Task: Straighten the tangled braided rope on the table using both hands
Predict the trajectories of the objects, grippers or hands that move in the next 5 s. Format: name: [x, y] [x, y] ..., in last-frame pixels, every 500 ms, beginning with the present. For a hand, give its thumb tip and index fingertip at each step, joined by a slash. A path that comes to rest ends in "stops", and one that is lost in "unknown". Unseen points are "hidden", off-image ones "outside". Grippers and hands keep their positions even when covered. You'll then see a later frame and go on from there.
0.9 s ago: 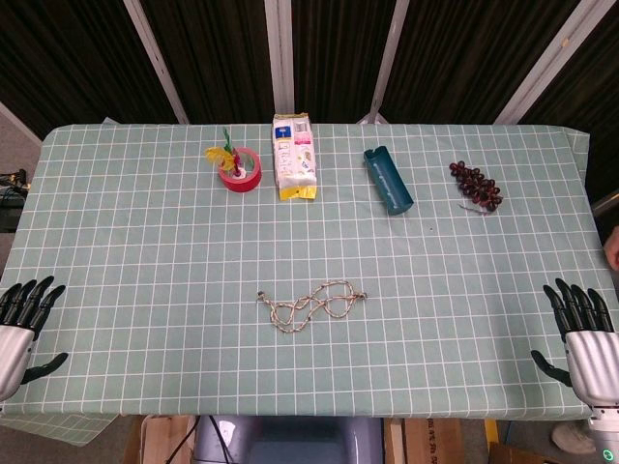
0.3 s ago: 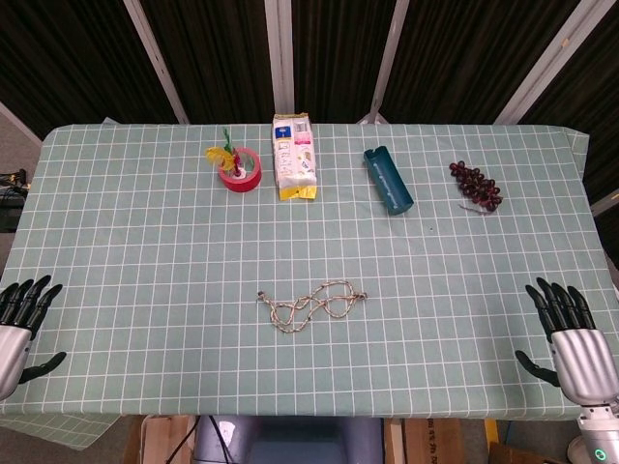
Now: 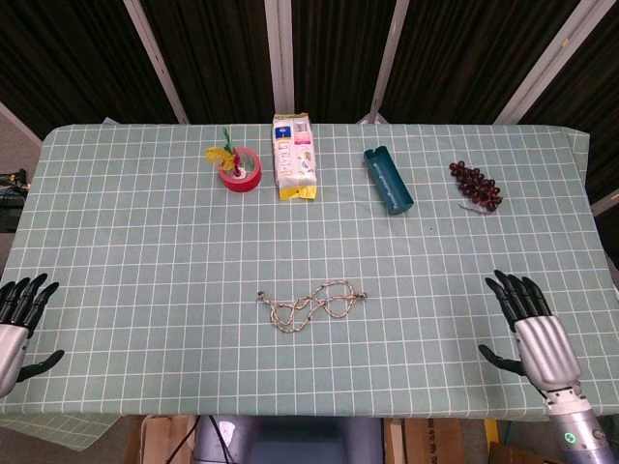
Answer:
beige braided rope: [311, 305] [311, 305] [311, 305] [311, 305] [311, 305] [311, 305] [311, 305] [313, 304] [320, 304] stops
left robot hand: [64, 351]/[58, 283] [67, 351]/[63, 283] [72, 350]/[68, 281] [77, 350]/[73, 281] [79, 349]/[75, 280] [75, 349]/[70, 280] [93, 347]/[95, 282] [152, 330]/[165, 287] [213, 311]/[221, 290] [250, 325]/[255, 305] [263, 325]/[267, 310]
right robot hand: [479, 346]/[486, 278] [402, 328]/[398, 298] [350, 309]/[350, 294] [342, 304]/[342, 292] [341, 303]/[341, 294] [340, 301]/[340, 295] [341, 299]/[341, 294] [349, 296]/[350, 291] [364, 292]/[365, 287] stops

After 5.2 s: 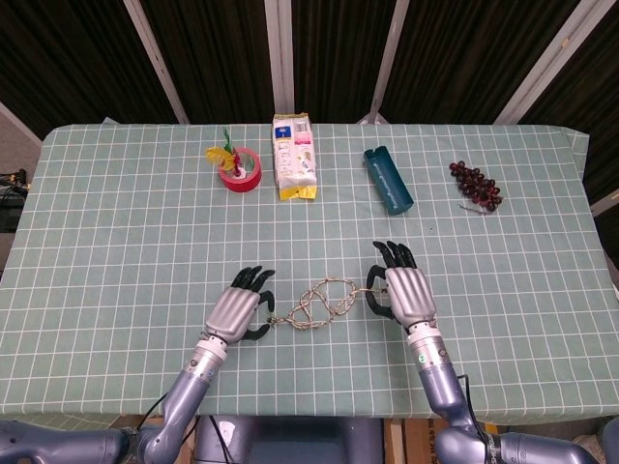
beige braided rope: [324, 304] [324, 304] [324, 304] [325, 301] [316, 296] [299, 282] [298, 285] [309, 280] [318, 280] [328, 285] [339, 292]
left robot hand: [269, 325]/[272, 311] [278, 325]/[279, 315] [279, 325]/[278, 319] [264, 313]/[262, 309] [224, 296]/[222, 293] [166, 284]/[163, 280] [137, 288]/[134, 283] [131, 290]/[128, 285] [135, 294]/[133, 289] [146, 295]/[144, 289] [134, 302]/[138, 271]
right robot hand: [368, 292]/[368, 287] [367, 292]/[368, 287] [369, 291]/[370, 287] [379, 286]/[380, 282] [402, 279]/[403, 275] [431, 273]/[433, 269] [453, 269]/[455, 265] [479, 265]/[481, 260] [493, 269]/[496, 265] [499, 277]/[501, 274] [505, 289]/[521, 275]

